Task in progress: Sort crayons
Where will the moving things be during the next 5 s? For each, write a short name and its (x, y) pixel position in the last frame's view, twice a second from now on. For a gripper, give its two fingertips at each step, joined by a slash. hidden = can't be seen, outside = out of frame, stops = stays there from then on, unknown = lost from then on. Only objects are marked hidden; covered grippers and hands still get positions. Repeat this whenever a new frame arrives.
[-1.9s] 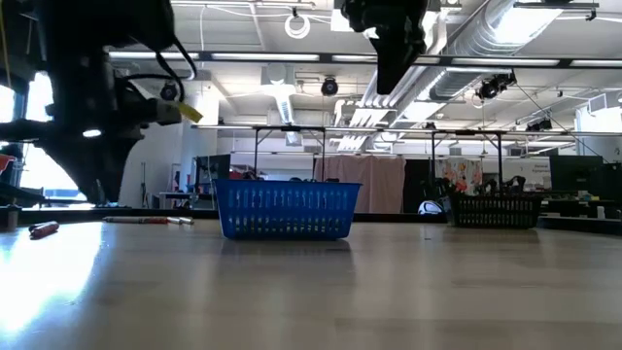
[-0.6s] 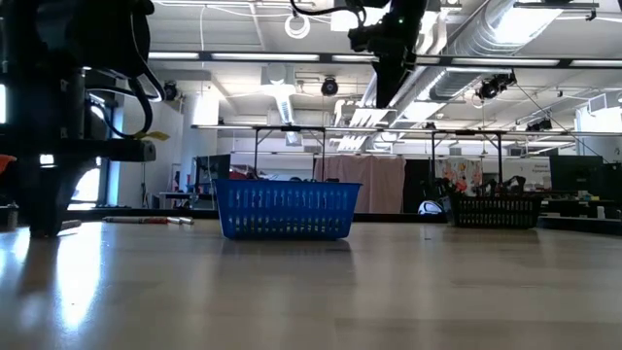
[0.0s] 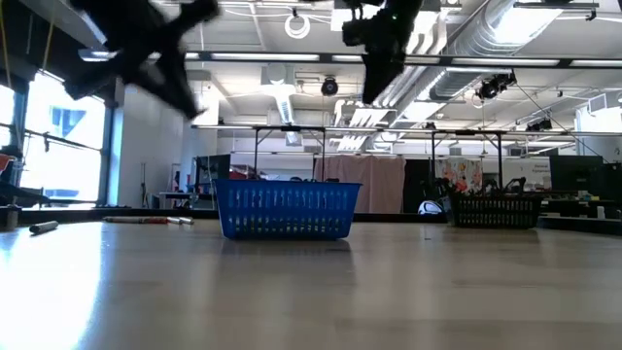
red marker: (193, 116) (235, 41) (261, 33) (271, 25) (279, 20) (280, 21) (282, 18) (286, 12) hidden hidden hidden
robot's left gripper: (196, 121)/(196, 120) (241, 41)/(241, 41) (262, 33)/(262, 33) (279, 20)/(279, 19) (280, 21)/(280, 21) (278, 25)/(278, 25) (281, 17)/(281, 17) (285, 12)/(285, 12) (289, 5)/(289, 5) (264, 34)/(264, 34) (217, 91)/(217, 91)
robot's right gripper: (368, 103)/(370, 104) (278, 14)/(282, 24) outside outside (274, 6)/(279, 17) outside outside/(294, 11) outside/(288, 7) outside/(280, 11) (351, 53)/(354, 61) (354, 96)/(357, 101)

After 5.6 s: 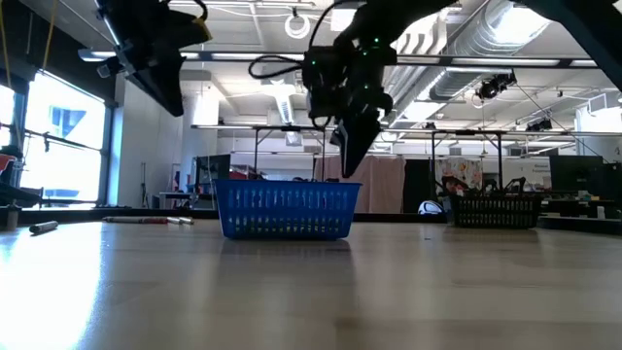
red marker: hidden hidden hidden hidden hidden hidden (382, 190) (469, 182) (489, 196) hidden hidden
robot's left gripper: (181, 115)/(181, 115) (162, 116)/(162, 116) (164, 121)/(164, 121) (164, 122)/(164, 122) (166, 121)/(166, 121) (172, 119)/(172, 119) (174, 115)/(174, 115) (176, 109)/(177, 109) (174, 116)/(174, 116) (157, 160)/(158, 160) (127, 208)/(123, 212)
robot's right gripper: (348, 172)/(345, 176) (357, 195)/(355, 198) (352, 206)/(347, 207) (342, 216)/(336, 214) (331, 233)/(326, 230) (339, 240)/(338, 240) (377, 178)/(377, 178) (481, 182)/(482, 182) (492, 191)/(500, 191) (468, 168)/(477, 172) (462, 155)/(471, 160)

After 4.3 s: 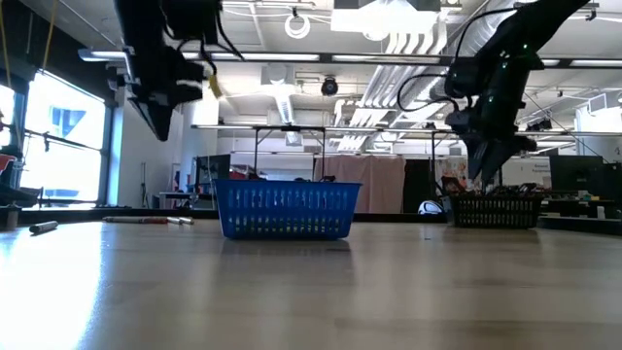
grey pen: (125, 220) (125, 220) (125, 220) (125, 220) (142, 199) (162, 173) hidden hidden hidden hidden hidden
robot's left gripper: (165, 139)/(166, 139) (137, 195)/(135, 198) (133, 212)/(129, 217) (134, 220)/(131, 223) (133, 223)/(133, 223) (155, 190)/(155, 190) (175, 49)/(175, 49) outside outside (48, 104)/(37, 84) (193, 164)/(198, 166)
robot's right gripper: (475, 180)/(485, 183) (464, 156)/(473, 161) (455, 152)/(464, 157) (450, 150)/(459, 155) (450, 150)/(459, 155) (421, 129)/(429, 137) (405, 115)/(412, 124) (407, 117)/(414, 126) (412, 122)/(419, 130) (411, 118)/(416, 127) (408, 120)/(413, 128)

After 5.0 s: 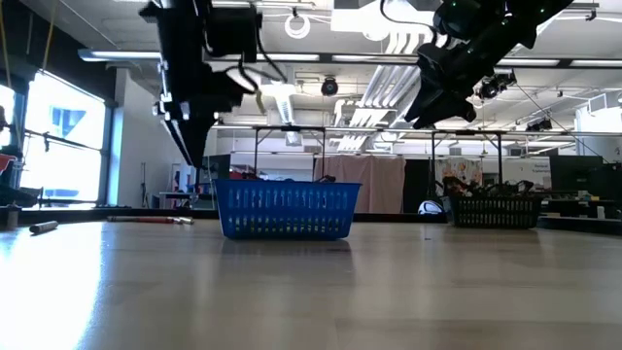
orange-red pen: (144, 220) (144, 220) (144, 220) (144, 220) (144, 220) (143, 220) (141, 220) (139, 220) (197, 160) (270, 85) (302, 59)
robot's left gripper: (193, 164)/(198, 166) (182, 186)/(183, 186) (154, 213)/(150, 214) (156, 210)/(151, 212) (160, 214)/(156, 215) (160, 216)/(157, 216) (152, 224)/(150, 224) (139, 222)/(139, 222) (155, 174)/(155, 174) (264, 81)/(264, 81) (325, 39)/(325, 39)
robot's right gripper: (408, 120)/(413, 128) (412, 126)/(419, 131) (412, 126)/(419, 131) (412, 127)/(419, 131) (416, 129)/(424, 134) (417, 130)/(424, 134) (417, 130)/(424, 134) (417, 130)/(424, 134) (417, 130)/(424, 134) (416, 130)/(424, 134) (371, 66)/(377, 77)

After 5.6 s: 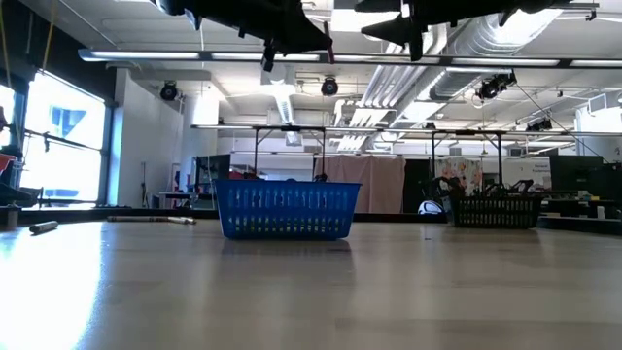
orange-red pen: (328, 43) (330, 43) (328, 48) (353, 65) (403, 104) (465, 181) hidden hidden hidden hidden hidden
white marker: (188, 221) (188, 221) (188, 221) (188, 221) (188, 221) (188, 221) (188, 221) (188, 221) (188, 221) (191, 221) (201, 220)
robot's left gripper: (331, 44)/(331, 44) (332, 43)/(332, 43) (331, 48)/(331, 48) (330, 48)/(330, 48) (326, 54)/(332, 44) (329, 51)/(335, 40) (295, 99)/(302, 93) (187, 193)/(196, 193) (188, 217)/(198, 219) (191, 221)/(202, 223) (200, 228)/(201, 228)
robot's right gripper: (356, 12)/(360, 30) (331, 20)/(338, 40) (314, 34)/(324, 49) (318, 43)/(319, 44) (389, 95)/(390, 95) (465, 192)/(466, 192) (429, 164)/(438, 169) (368, 87)/(371, 95) stops

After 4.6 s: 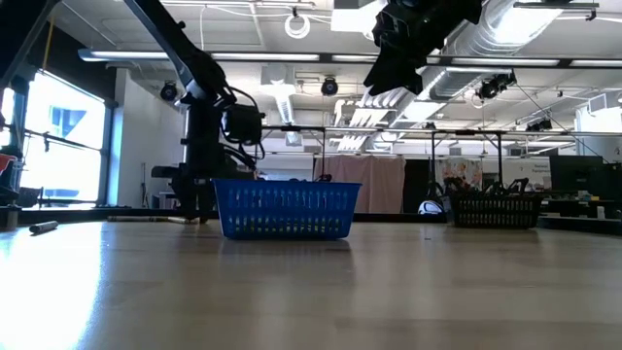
white marker: (191, 221) (203, 220) (243, 180) (266, 156) hidden hidden hidden hidden hidden hidden hidden
white marker: (177, 221) (166, 221) (166, 221) (166, 221) (166, 221) (166, 221) (165, 221) (164, 221) hidden hidden hidden
robot's left gripper: (192, 225)/(203, 227) (202, 222)/(203, 222) (246, 159)/(246, 159) (262, 161)/(261, 156) (239, 164)/(243, 161) (178, 196)/(187, 198) (159, 218)/(169, 220) (165, 226)/(166, 226) (252, 122)/(252, 122) (264, 103)/(264, 100) (274, 115)/(273, 106)
robot's right gripper: (367, 85)/(370, 94) (367, 86)/(369, 94) (366, 90)/(370, 97) (369, 93)/(373, 100) (378, 100)/(382, 106) (391, 111)/(396, 116) (396, 114)/(400, 118) (396, 114)/(400, 118) (391, 111)/(395, 116) (373, 100)/(377, 105) (373, 100)/(378, 105)

